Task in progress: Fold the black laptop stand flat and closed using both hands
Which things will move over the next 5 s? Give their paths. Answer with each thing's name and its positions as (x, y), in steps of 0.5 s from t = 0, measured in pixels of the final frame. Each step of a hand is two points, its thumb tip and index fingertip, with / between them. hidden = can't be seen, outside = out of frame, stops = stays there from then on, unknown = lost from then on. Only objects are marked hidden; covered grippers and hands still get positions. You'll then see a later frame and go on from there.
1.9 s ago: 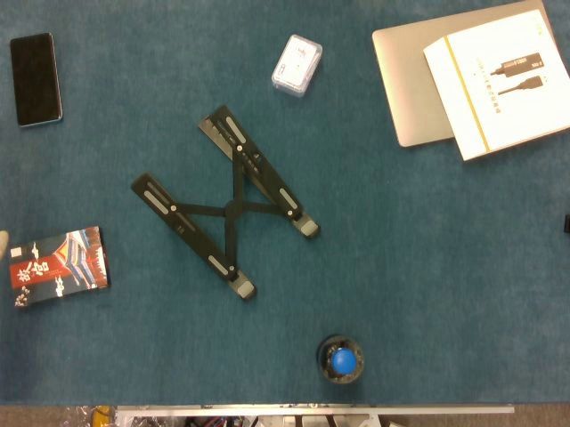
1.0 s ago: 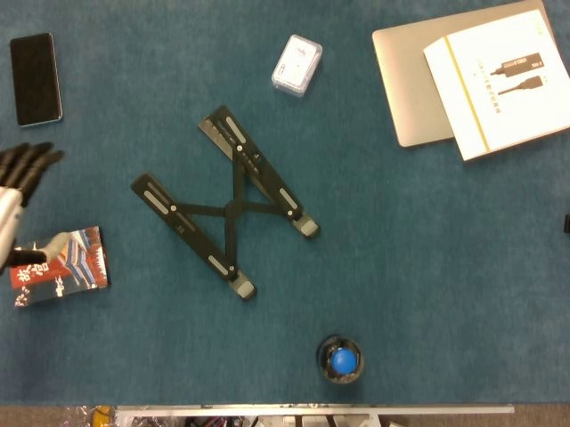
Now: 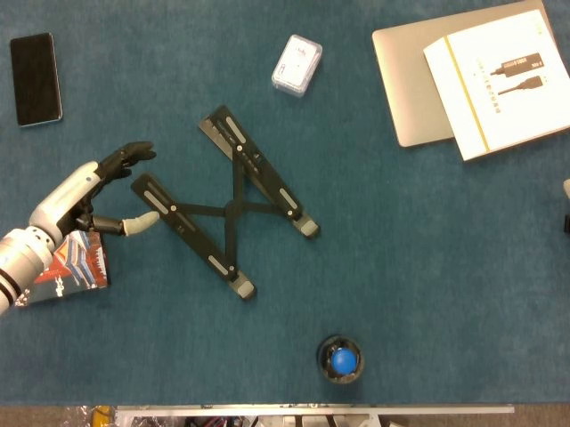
black folding laptop stand: (228, 204) (229, 204) (230, 206) (235, 212) (239, 215) (242, 217) stops
left robot hand: (158, 215)/(151, 145) (160, 219)/(158, 156) (163, 237)/(167, 175) (170, 279)/(184, 210) (185, 296)/(206, 226) (206, 296)/(232, 228) (212, 278)/(235, 217) (216, 279)/(237, 226) (214, 268)/(234, 218) (199, 256)/(220, 205) (191, 262)/(213, 212)
right robot hand: (566, 182)/(568, 107) (565, 185)/(568, 108) (562, 188)/(568, 109) (561, 191)/(568, 111) (567, 196)/(568, 115) outside outside outside (565, 201)/(568, 120) (528, 206)/(535, 122) (458, 215)/(449, 128)

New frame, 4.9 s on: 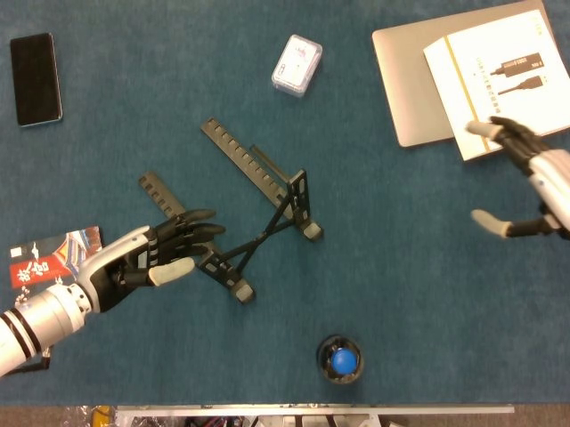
black folding laptop stand: (243, 218) (243, 218) (243, 218) (243, 218) (242, 219) (240, 224) (243, 233) (249, 235) stops
left robot hand: (192, 262)/(215, 213) (186, 261)/(208, 210) (182, 258)/(204, 210) (179, 256)/(201, 210) (180, 256)/(201, 212) (180, 257)/(201, 212) (181, 257)/(202, 212) (185, 256)/(207, 213) (184, 255)/(205, 213) stops
right robot hand: (474, 213)/(468, 126) (396, 222)/(370, 134) (352, 219)/(318, 139) (315, 216)/(274, 143) (307, 220)/(268, 150) (311, 234)/(273, 167) (328, 244)/(285, 179) (344, 247)/(302, 181) (341, 246)/(301, 178) (332, 250)/(291, 186) (326, 253)/(285, 191)

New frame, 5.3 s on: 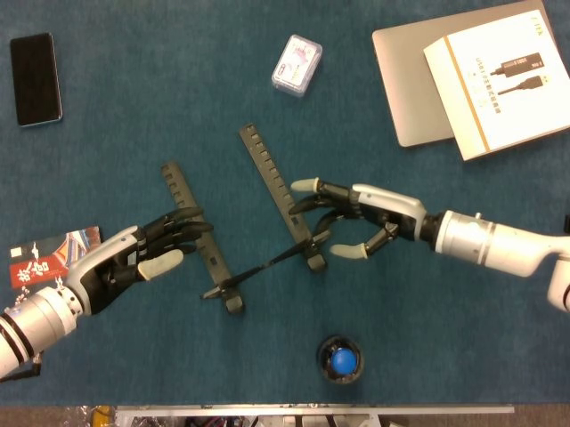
black folding laptop stand: (254, 238) (254, 238) (254, 238) (251, 234) (246, 225) (242, 217) (242, 217) (242, 217) (242, 217) (246, 216) (273, 215)
left robot hand: (182, 254)/(202, 211) (171, 246)/(191, 200) (158, 232)/(175, 180) (124, 210)/(136, 152) (103, 201)/(112, 140) (114, 215)/(124, 160) (137, 221)/(146, 180) (160, 215)/(163, 185) (177, 212)/(179, 182) (193, 210)/(195, 182) (221, 208)/(224, 179)
right robot hand: (332, 249)/(292, 185) (385, 247)/(339, 178) (410, 294)/(352, 227) (362, 297)/(307, 234) (339, 278)/(293, 215) (345, 258)/(304, 189) (366, 240)/(329, 162) (389, 224)/(359, 140) (403, 222)/(374, 137) (409, 219)/(382, 134) (416, 219)/(390, 133)

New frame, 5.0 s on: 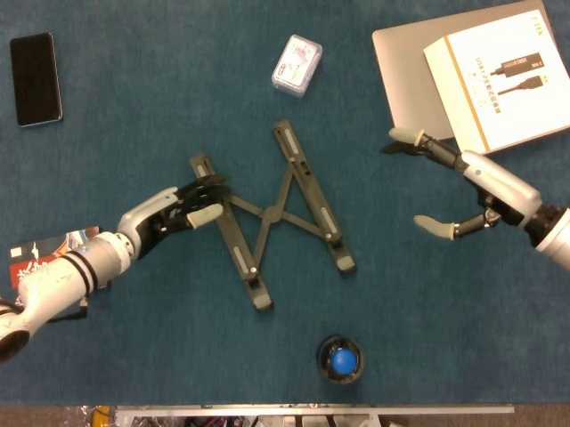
left robot hand: (221, 208)/(224, 179) (218, 211)/(219, 176) (190, 215)/(193, 186) (172, 245)/(183, 206) (164, 264)/(194, 205) (179, 247)/(219, 185) (196, 240)/(239, 183) (209, 237)/(253, 181) (215, 235)/(258, 179) (219, 236)/(262, 180) (220, 237)/(261, 179)
right robot hand: (416, 219)/(390, 133) (416, 221)/(390, 134) (400, 238)/(363, 159) (391, 248)/(346, 182) (396, 246)/(346, 180) (401, 258)/(346, 186) (405, 269)/(354, 192) (403, 271)/(351, 200) (390, 272)/(339, 204) (382, 277)/(330, 210) (377, 278)/(327, 211)

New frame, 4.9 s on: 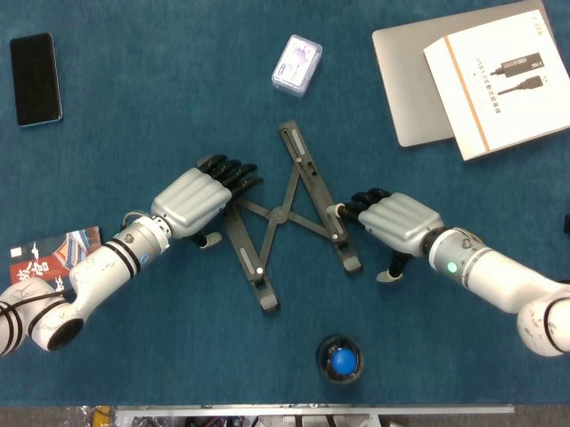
black folding laptop stand: (280, 215) (275, 217) (273, 220) (275, 226) (277, 230) (276, 229) (275, 229) (275, 229) (274, 229) (269, 229) (266, 231)
left robot hand: (220, 237)/(261, 180) (221, 237)/(261, 178) (223, 238)/(264, 178) (227, 241)/(268, 181) (230, 242)/(271, 182) (228, 241)/(268, 180) (227, 239)/(265, 179) (225, 241)/(264, 180) (225, 244)/(264, 182) (225, 246)/(263, 183) (230, 248)/(266, 185)
right robot hand: (379, 278)/(328, 211) (372, 280)/(322, 213) (364, 281)/(315, 213) (357, 281)/(307, 213) (356, 279)/(307, 211) (362, 270)/(314, 201) (371, 267)/(328, 196) (359, 271)/(316, 201) (349, 269)/(307, 198) (340, 267)/(298, 197) (329, 269)/(287, 200)

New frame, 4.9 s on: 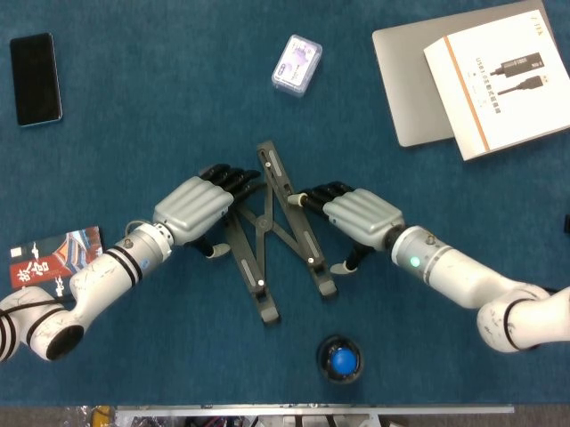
black folding laptop stand: (266, 230) (265, 232) (264, 235) (264, 235) (264, 235) (264, 235) (264, 235) (262, 235) (257, 238) (250, 240) (245, 243)
left robot hand: (229, 247)/(265, 184) (232, 251)/(269, 187) (231, 248)/(265, 184) (194, 222)/(224, 151) (141, 204)/(161, 123) (123, 201)/(136, 118) (119, 200)/(129, 116) (116, 200)/(122, 114) (111, 198)/(115, 112) (107, 198)/(110, 112) (105, 198)/(106, 111)
right robot hand: (331, 269)/(289, 199) (322, 271)/(279, 201) (316, 269)/(275, 197) (337, 246)/(280, 183) (338, 240)/(258, 199) (316, 235)/(230, 218) (317, 242)/(232, 235) (315, 248)/(229, 247) (307, 253)/(221, 252) (299, 259)/(212, 260) (293, 265)/(205, 269)

